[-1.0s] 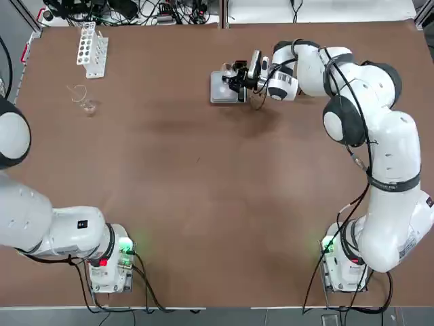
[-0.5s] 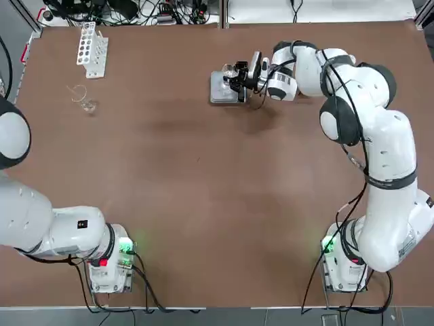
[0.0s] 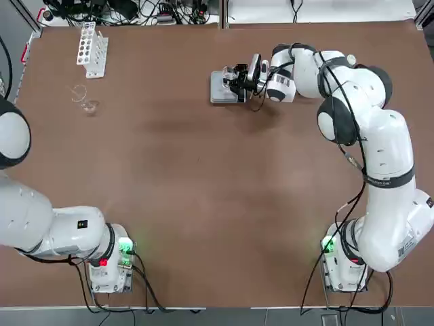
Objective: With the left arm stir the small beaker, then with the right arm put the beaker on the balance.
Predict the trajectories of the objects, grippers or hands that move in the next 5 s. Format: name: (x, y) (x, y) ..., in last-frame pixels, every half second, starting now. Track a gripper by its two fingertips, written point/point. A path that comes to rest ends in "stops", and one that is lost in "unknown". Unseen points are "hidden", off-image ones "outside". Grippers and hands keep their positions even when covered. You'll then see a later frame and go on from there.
right gripper: (224, 81)/(229, 71) (224, 83)/(230, 67) (227, 84)/(233, 67) (232, 81)/(239, 66) (238, 68)/(245, 54) (245, 52)/(253, 39) (246, 41)/(250, 37) (252, 31)/(266, 34) (265, 24)/(283, 29) (291, 13)/(313, 19) (317, 3)/(340, 9)

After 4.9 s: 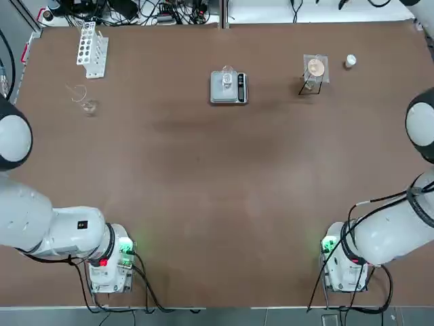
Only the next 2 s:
right gripper: (317, 3)/(340, 9) outside outside outside (368, 3)/(395, 5)

